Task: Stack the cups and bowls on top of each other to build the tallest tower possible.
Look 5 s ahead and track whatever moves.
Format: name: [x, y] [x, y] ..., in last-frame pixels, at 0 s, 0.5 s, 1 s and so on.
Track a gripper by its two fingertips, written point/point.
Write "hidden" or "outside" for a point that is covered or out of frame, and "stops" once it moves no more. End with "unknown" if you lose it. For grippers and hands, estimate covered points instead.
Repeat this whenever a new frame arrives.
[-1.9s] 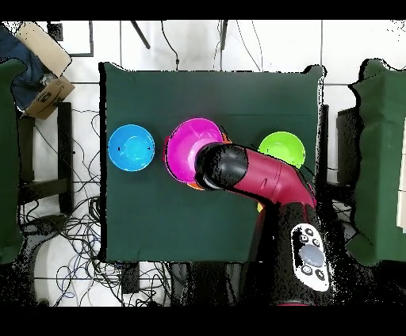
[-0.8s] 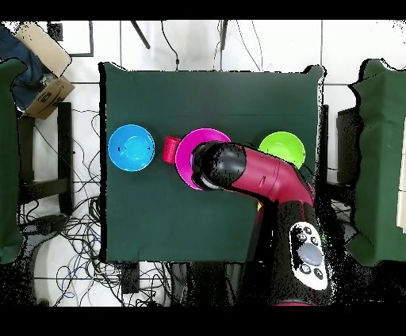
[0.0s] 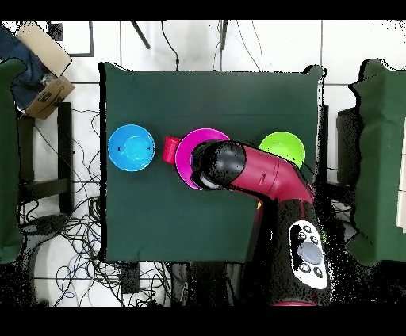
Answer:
gripper: [209, 161]/[221, 167] [204, 161]/[216, 167] [197, 161]/[210, 167] [196, 162]/[209, 167] [185, 161]/[198, 166] [179, 161]/[192, 165] [199, 159]/[211, 164] [222, 160]/[234, 167] [222, 169]/[233, 175] [217, 169]/[229, 174] [222, 161]/[234, 166]

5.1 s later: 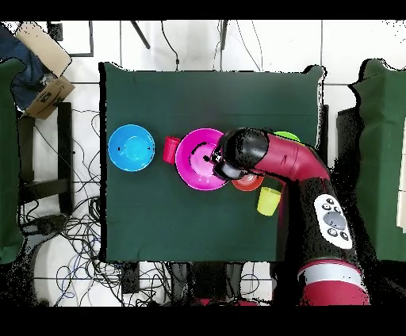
gripper: [223, 160]/[234, 166] [226, 152]/[239, 158] [231, 140]/[244, 146] [236, 141]/[248, 147] [240, 147]/[251, 153] [243, 141]/[254, 147] [242, 131]/[254, 136] [240, 126]/[252, 132] [244, 126]/[256, 132] [250, 127]/[262, 132] [253, 123]/[265, 129]

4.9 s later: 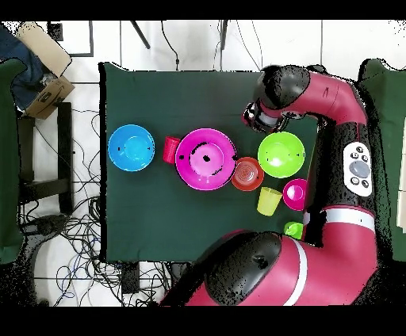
gripper: [252, 124]/[264, 130] [255, 123]/[267, 128] [263, 124]/[275, 130] [267, 122]/[279, 128] [261, 126]/[272, 131] [256, 126]/[268, 132] [257, 123]/[269, 128] [261, 123]/[272, 128] [262, 128]/[273, 133] [259, 131]/[269, 136] [257, 130]/[267, 135]

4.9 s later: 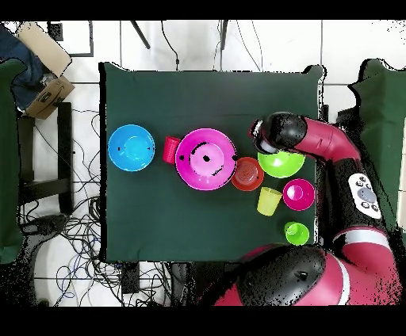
lime green bowl: [282, 155] [282, 155] [282, 155] [289, 161] [293, 165] [293, 165] [294, 164] [295, 163] [297, 162] [296, 161] [290, 158]
gripper: [257, 130]/[268, 135] [258, 131]/[268, 136] [264, 136]/[274, 141] [273, 142]/[282, 147] [275, 145]/[284, 150] [274, 145]/[284, 150] [275, 146]/[282, 150] [276, 146]/[282, 148] [277, 146]/[282, 149] [280, 147]/[281, 147] [273, 145]/[273, 145]

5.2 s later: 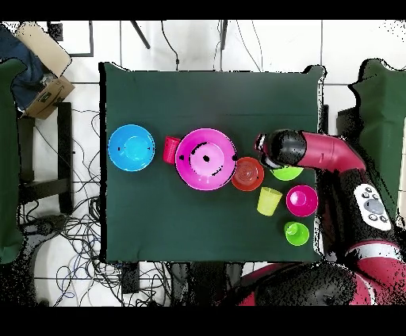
lime green bowl: [286, 157] [282, 159] [284, 165] [290, 162] [287, 159] [274, 153] [264, 150] [261, 149] [261, 149] [257, 150] [247, 151]
gripper: [270, 144]/[270, 144] [265, 146]/[265, 146] [265, 153]/[265, 153] [270, 148]/[270, 148] [267, 145]/[267, 145] [252, 140]/[252, 140] [240, 137]/[240, 137] [238, 137]/[238, 137] [240, 138]/[240, 138] [234, 138]/[234, 138] [225, 142]/[225, 142]

